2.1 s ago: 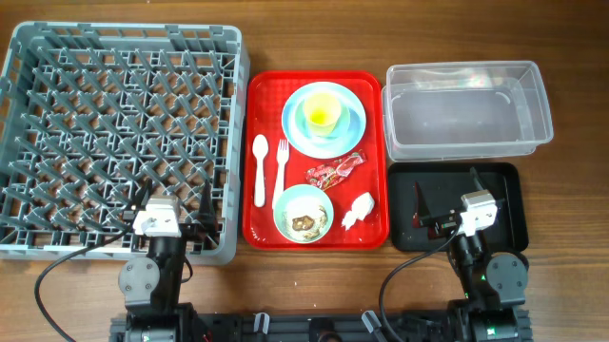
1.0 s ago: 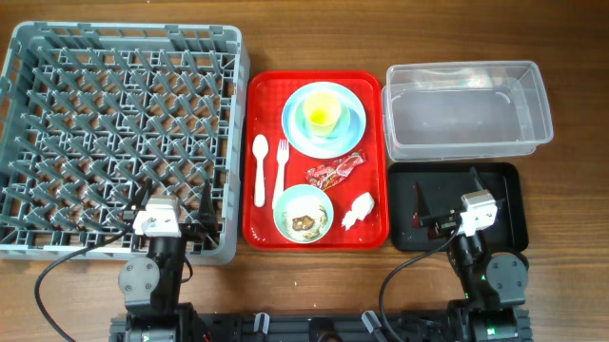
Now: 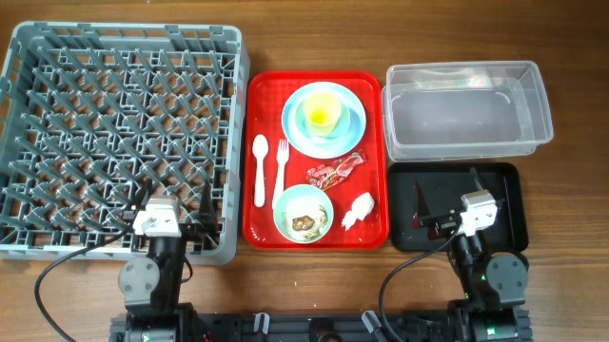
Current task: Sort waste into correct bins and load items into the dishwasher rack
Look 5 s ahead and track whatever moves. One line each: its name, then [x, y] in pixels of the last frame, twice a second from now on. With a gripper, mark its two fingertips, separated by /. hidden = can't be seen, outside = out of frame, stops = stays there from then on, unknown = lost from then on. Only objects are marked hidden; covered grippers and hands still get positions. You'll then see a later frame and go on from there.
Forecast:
robot's left gripper: [151, 180]/[204, 181] [151, 179]/[201, 177] [159, 105]/[191, 97] [317, 203]/[329, 204] [283, 119]/[300, 113] [337, 99]/[346, 99] [339, 105]/[345, 106] [239, 120]/[256, 119] [344, 104]/[361, 107] [339, 113]/[346, 115] [339, 113]/[339, 113]

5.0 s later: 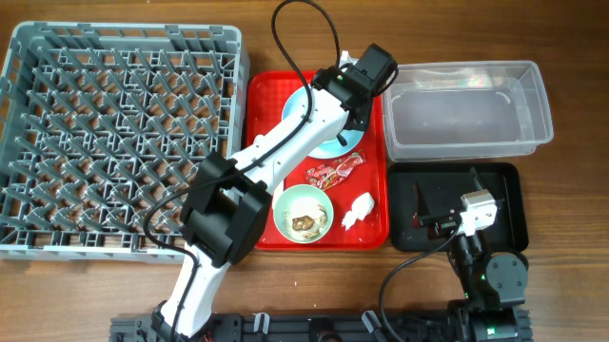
yellow cup: hidden [242, 48] [236, 57] [224, 69] [216, 78] [217, 85] stops
light blue bowl: [323, 117] [323, 117] [323, 117] [323, 117] [323, 117] [323, 117] [323, 117] [323, 117] [287, 114] [228, 110] [195, 112]
robot's left gripper: [340, 113]/[341, 113] [265, 35]/[265, 35] [226, 45]/[226, 45] [215, 58]/[215, 58] [182, 90]/[196, 75] [298, 81]/[312, 82] [348, 113]/[357, 115] [346, 127]/[354, 130] [254, 72]/[255, 72] [221, 93]/[221, 93] [193, 86]/[193, 86]

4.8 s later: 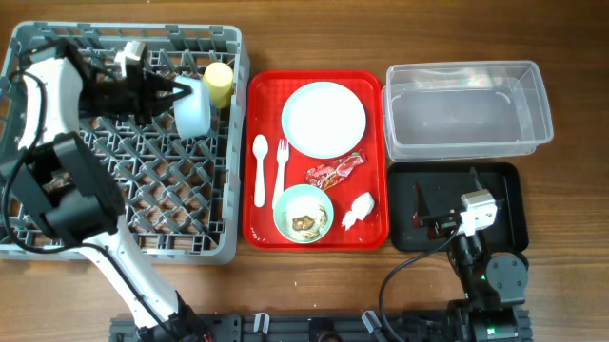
light blue bowl: [192, 107] [199, 120] [201, 136] [200, 138] hidden [200, 138] stops
white plastic fork: [281, 173] [281, 173] [281, 173] [281, 173] [281, 173] [281, 173] [281, 173] [281, 175] [281, 175] hidden [174, 169]
robot's left gripper: [192, 91]/[192, 91] [209, 87]/[209, 87] [171, 116]/[173, 84] [249, 85]/[249, 85] [271, 133]/[271, 133] [269, 157]/[271, 157] [280, 187]/[281, 187] [275, 175]/[287, 173] [276, 174]/[280, 173] [262, 148]/[263, 148] [177, 166]/[177, 166]

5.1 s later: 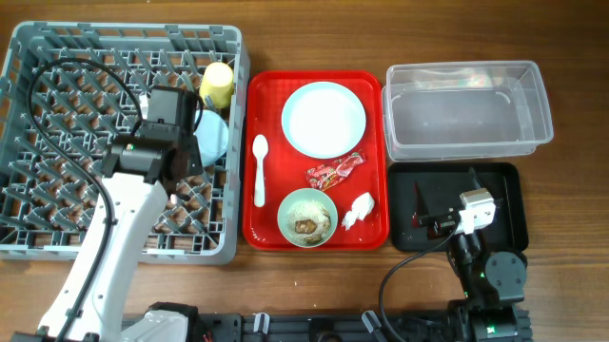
white plastic fork: [174, 169] hidden hidden [179, 129] stops
white plastic spoon: [260, 169] [260, 169] [260, 169] [261, 170] [264, 172] [268, 173] [271, 171] [272, 164] [271, 161] [266, 164] [270, 166]
robot's left gripper: [167, 159]/[168, 159] [148, 130]/[170, 133] [243, 161]/[243, 161] [255, 167]/[267, 167] [267, 170]/[268, 170] [239, 125]/[243, 125] [266, 155]/[286, 157] [268, 153]/[283, 154] [271, 153]/[272, 153] [258, 158]/[274, 159] [275, 162]/[275, 162]

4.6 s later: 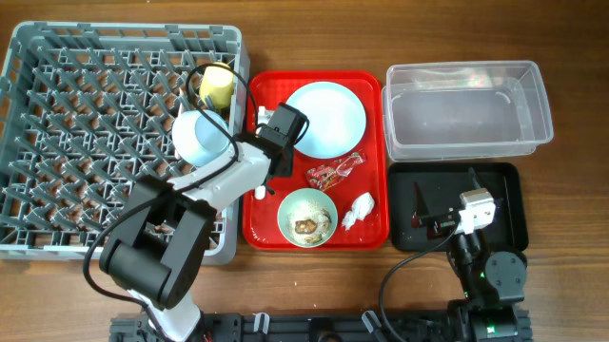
robot's left gripper: [259, 159]/[273, 160] [275, 163]/[276, 163] [276, 162]/[276, 162] [274, 161]/[274, 161] [267, 166]/[267, 166] [263, 153]/[263, 153] [147, 108]/[148, 108] [138, 104]/[166, 103] [186, 98]/[224, 88] [249, 146]/[281, 130] [244, 143]/[277, 127]

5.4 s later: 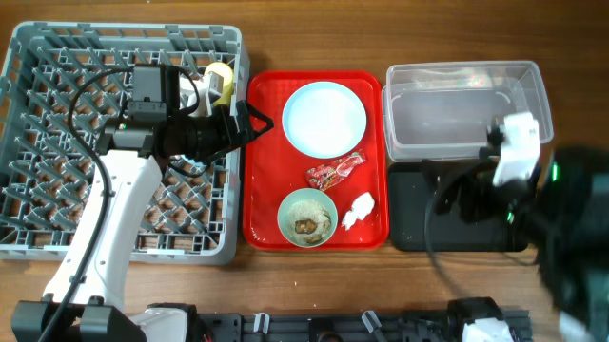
light green bowl: [307, 218] [307, 218] [307, 218] [311, 217] [369, 190] [430, 189] [437, 187] [469, 172] [463, 170] [452, 173] [410, 177]
rice and food scraps: [308, 222] [308, 222] [308, 222] [312, 221] hidden [437, 199] hidden [474, 206] [464, 212] stops
robot's right gripper: [424, 163]/[478, 152] [324, 195]/[343, 191] [288, 253]/[303, 241] [291, 239]/[292, 238] [341, 204]/[341, 204] [414, 182]/[414, 182] [441, 176]/[441, 176] [477, 160]/[477, 161] [474, 161]/[474, 161] [474, 160]/[474, 160] [462, 159]/[462, 160]

